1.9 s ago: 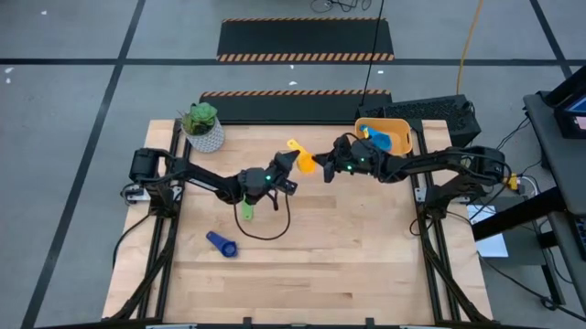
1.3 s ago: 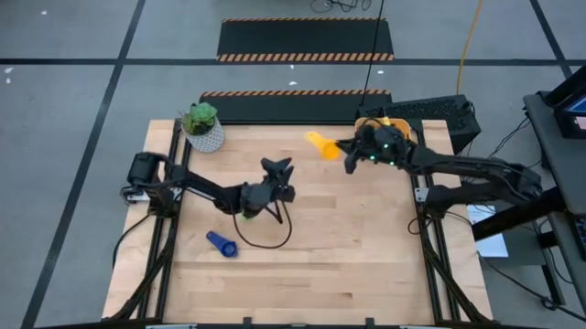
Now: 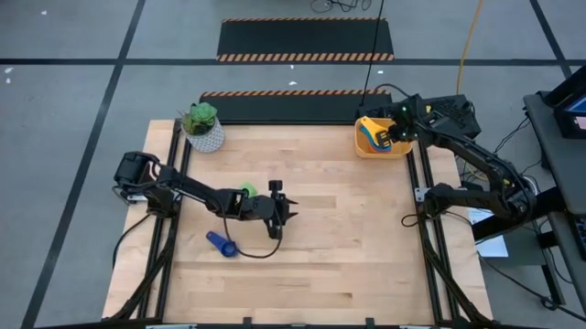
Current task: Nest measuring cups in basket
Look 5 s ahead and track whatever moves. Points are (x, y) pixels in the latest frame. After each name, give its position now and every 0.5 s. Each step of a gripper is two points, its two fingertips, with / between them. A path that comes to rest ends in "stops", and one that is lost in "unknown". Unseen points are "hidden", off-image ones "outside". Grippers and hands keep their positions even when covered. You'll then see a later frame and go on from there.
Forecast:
green measuring cup: (247, 199) (247, 199) (247, 199) (247, 199) (247, 199) (247, 199) (247, 199) (253, 193) (263, 184) (284, 172) (297, 169)
robot's left gripper: (298, 204)/(298, 213) (298, 203)/(298, 212) (299, 203)/(299, 212) (294, 197)/(295, 206) (266, 195)/(266, 204) (252, 212)/(252, 221) (249, 210)/(249, 224) (248, 208)/(248, 214) (257, 199)/(257, 199) (278, 184)/(278, 184) (285, 180)/(285, 180)
robot's right gripper: (389, 132)/(389, 131) (389, 132)/(389, 132) (386, 135)/(388, 134) (375, 129)/(381, 127) (345, 154)/(348, 149) (342, 156)/(345, 151) (342, 153)/(345, 147) (341, 147)/(344, 142) (340, 148)/(343, 142) (322, 163)/(325, 156) (314, 166)/(318, 156)

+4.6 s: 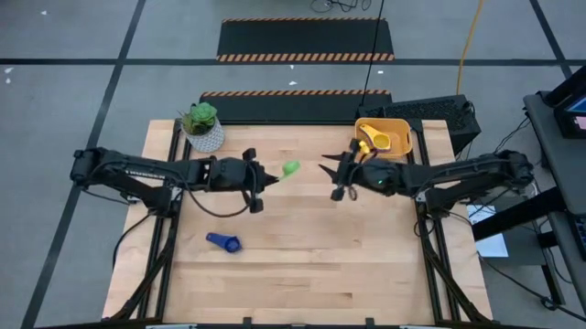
green measuring cup: (288, 170) (299, 169) (302, 169) (303, 171) (305, 170) (329, 150) (353, 134) (372, 126) (373, 132) (375, 136) (376, 137)
robot's left gripper: (279, 180)/(279, 181) (286, 178)/(286, 179) (287, 177)/(287, 177) (287, 177)/(287, 178) (281, 173)/(282, 182) (259, 167)/(262, 177) (262, 174)/(264, 183) stops
robot's right gripper: (320, 164)/(323, 156) (313, 168)/(317, 158) (310, 165)/(314, 156) (312, 160)/(312, 159) (315, 158)/(315, 158) (339, 142)/(339, 142) (370, 125)/(371, 125) (385, 128)/(385, 128) (388, 134)/(389, 133) stops

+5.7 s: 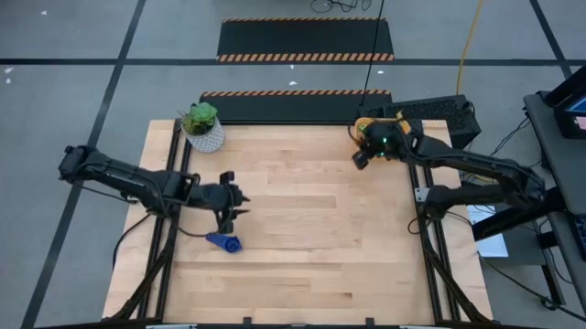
dark blue measuring cup: (224, 242) (224, 242) (224, 242) (224, 241) (249, 217) (270, 178) (279, 168) (284, 164) (287, 164) (290, 164) (294, 164)
robot's left gripper: (251, 200)/(251, 209) (237, 224)/(236, 240) (233, 228)/(234, 242) (232, 237)/(232, 239) (258, 213)/(258, 214) (276, 171)/(276, 171) (286, 159)/(286, 160) (290, 155)/(290, 155) (293, 154)/(293, 155) (295, 157)/(295, 157) (297, 160)/(298, 163)
robot's right gripper: (357, 141)/(361, 138) (341, 160)/(343, 155) (339, 160)/(341, 155) (337, 158)/(339, 153) (332, 151)/(335, 146) (314, 156)/(316, 151) (299, 160)/(301, 155) (299, 162)/(301, 156) (295, 165)/(298, 159) (294, 161)/(298, 152) (297, 156)/(298, 154)

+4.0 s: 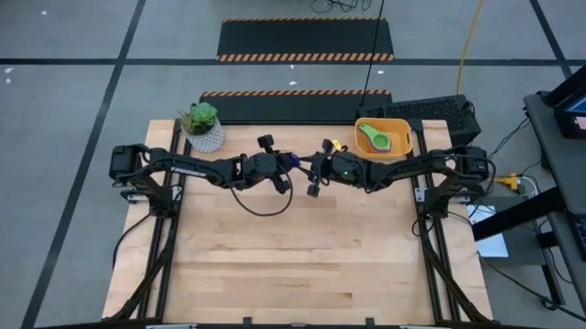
dark blue measuring cup: (287, 164) (290, 164) (294, 164) (307, 155) (331, 140) (358, 129) (372, 131) (375, 135) stops
robot's left gripper: (293, 154)/(293, 155) (295, 157)/(295, 157) (297, 160)/(298, 163) (297, 160)/(300, 170) (263, 143)/(268, 153) (259, 141)/(264, 151) (261, 137)/(266, 147) (263, 138)/(268, 148) (263, 138)/(268, 148) (263, 138)/(268, 148) (263, 147)/(267, 157)
robot's right gripper: (295, 165)/(298, 159) (294, 161)/(298, 152) (297, 156)/(298, 154) (306, 149)/(307, 148) (339, 139)/(341, 138) (373, 126)/(374, 126) (385, 133)/(386, 133) (385, 138)/(386, 138) (386, 139)/(389, 139) (374, 132)/(383, 131) (344, 145)/(351, 139)

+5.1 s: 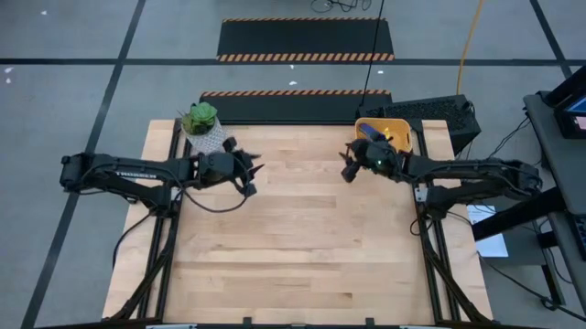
robot's left gripper: (262, 154)/(265, 162) (255, 173)/(255, 173) (246, 180)/(246, 180) (244, 181)/(244, 181) (244, 181)/(244, 181) (244, 181)/(244, 181) (244, 180)/(244, 181) (243, 184)/(243, 185) (237, 188)/(237, 188) (234, 192)/(234, 192) (230, 189)/(230, 189)
robot's right gripper: (340, 150)/(346, 143) (333, 166)/(333, 166) (345, 181)/(345, 181) (352, 189)/(352, 188) (359, 192)/(359, 192) (365, 197)/(365, 197) stops

